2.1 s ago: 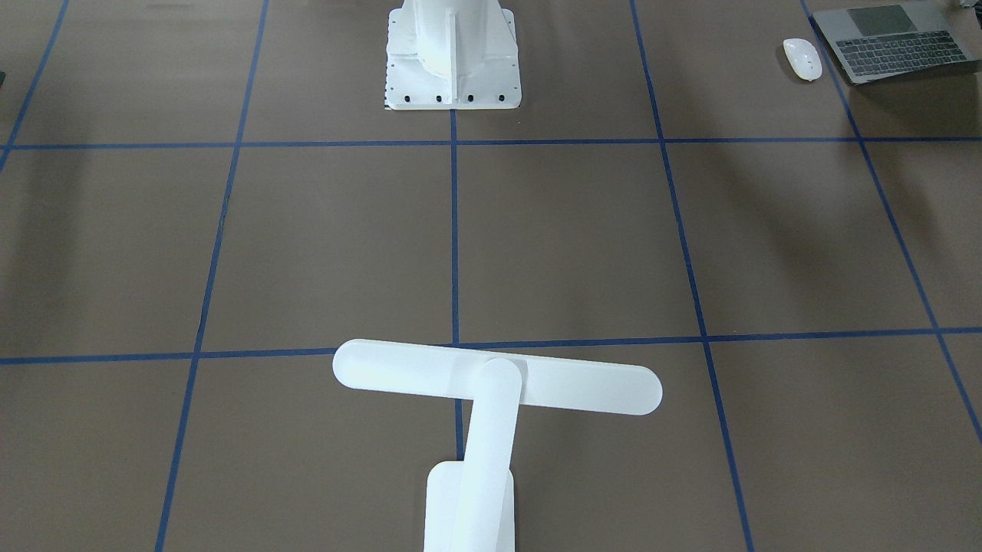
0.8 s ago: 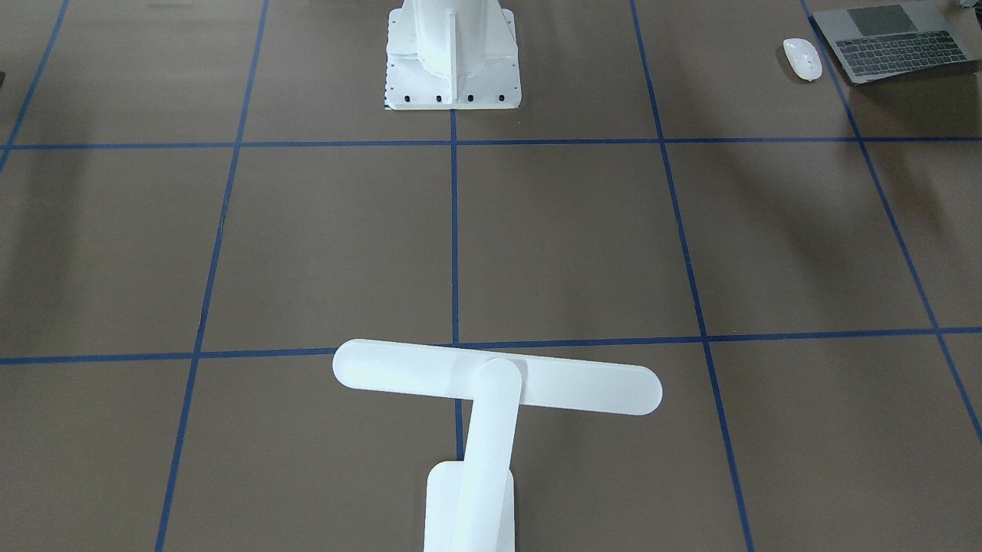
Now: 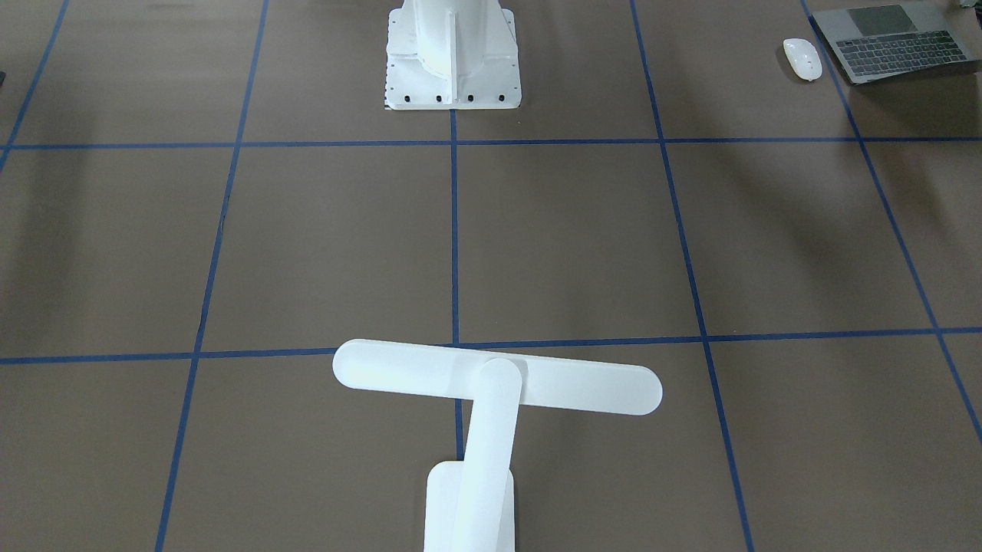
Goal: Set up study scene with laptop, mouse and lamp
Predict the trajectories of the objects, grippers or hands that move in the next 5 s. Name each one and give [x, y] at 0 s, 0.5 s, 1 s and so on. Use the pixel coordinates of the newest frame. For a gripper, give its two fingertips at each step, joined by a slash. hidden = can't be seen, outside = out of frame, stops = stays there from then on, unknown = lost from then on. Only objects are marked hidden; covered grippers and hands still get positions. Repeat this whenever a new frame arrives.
grey laptop: [899, 44] [900, 45] [908, 48] [917, 54] [928, 65] [940, 76] [950, 80] [960, 83] [948, 89] [926, 95] [857, 103]
robot's left gripper: outside outside outside outside outside outside outside outside outside outside [963, 53]/[964, 55]

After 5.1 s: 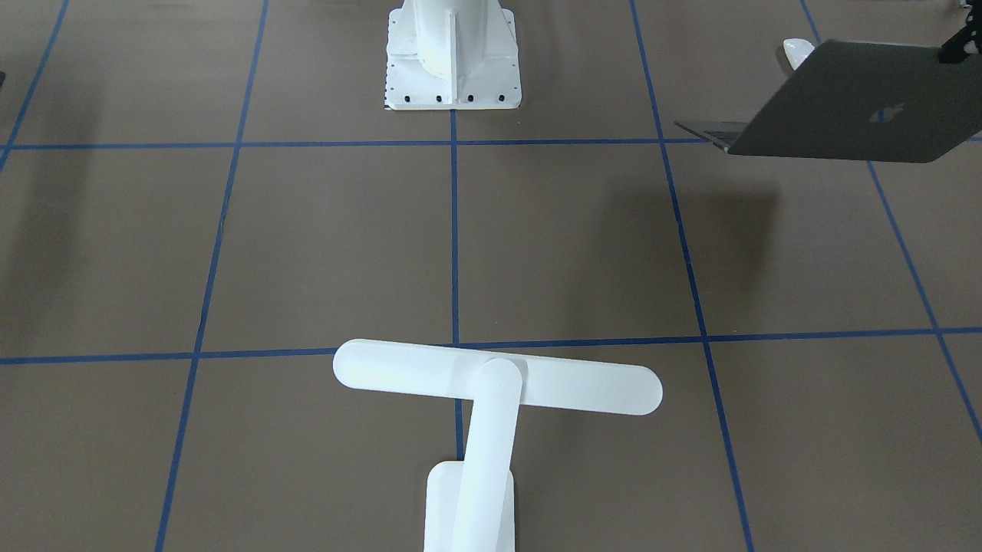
grey laptop: [847, 104] [791, 117] [732, 128] [673, 137] [639, 148] [612, 163] [595, 182] [586, 192] [578, 202] [572, 211] [571, 217]
robot's left gripper: [947, 56]/[947, 59] [846, 82]/[846, 85] [767, 89]/[768, 92] [697, 102]/[697, 105] [649, 111]/[650, 114] [626, 145]/[626, 148] [614, 177]/[614, 180] [607, 213]/[607, 216] [605, 235]/[605, 238] [605, 249]/[605, 252] [604, 258]/[604, 261]

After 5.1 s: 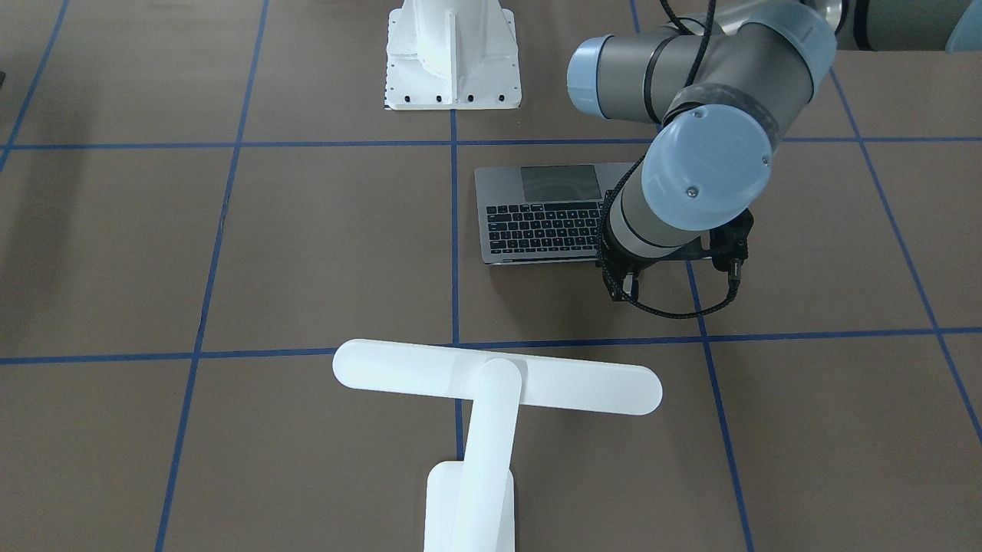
grey laptop: [571, 218] [571, 225] [571, 233] [573, 240] [575, 248] [578, 258] [580, 268] stops
robot's left gripper: [603, 260]/[603, 263] [601, 277]/[602, 280] [605, 285]/[605, 288] [610, 291]/[611, 294] [608, 294]/[608, 297] [609, 279]/[611, 316] [616, 266]/[618, 331] [652, 247]/[650, 312] [697, 217]/[676, 273] [723, 215]/[679, 255] [755, 216]/[693, 238]

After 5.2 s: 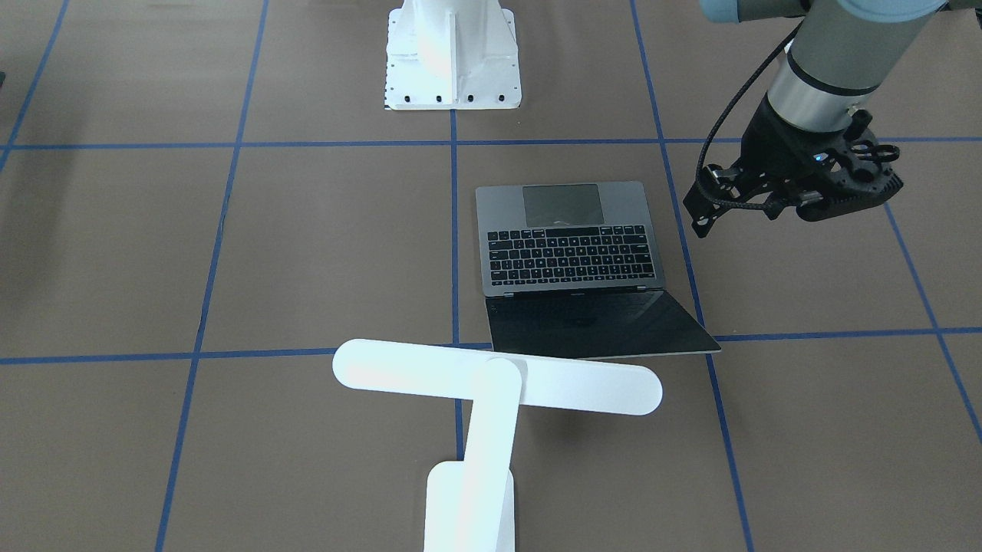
robot's left gripper: [765, 217]/[700, 232] [765, 221]/[699, 232] [780, 220]/[712, 224] [794, 223]/[728, 223] [794, 221]/[728, 221] [793, 221]/[727, 221] [793, 221]/[727, 221] [792, 221]/[725, 221] [791, 221]/[724, 221] [786, 220]/[720, 221] [782, 220]/[716, 221]

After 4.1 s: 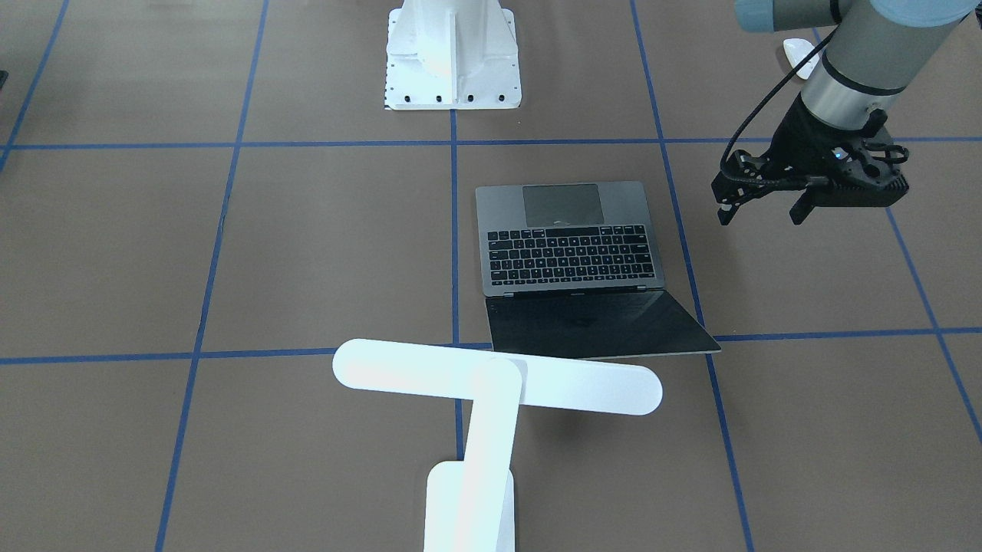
black mouse pad: [3, 78] hidden hidden hidden hidden [32, 109] [118, 140] [204, 171] [257, 193] [309, 214] [348, 233]
robot's left gripper: [790, 221]/[724, 221] [785, 220]/[719, 221] [782, 220]/[716, 221] [786, 220]/[720, 221] [808, 220]/[742, 219] [842, 203]/[778, 199] [886, 193]/[822, 185] [899, 190]/[834, 184] [901, 191]/[836, 185] [905, 192]/[840, 187] [908, 193]/[843, 189]
robot's right gripper: outside outside outside outside outside outside [87, 127]/[87, 127] [196, 159]/[196, 159] [262, 194]/[262, 194] [316, 220]/[316, 220] [354, 256]/[353, 256]

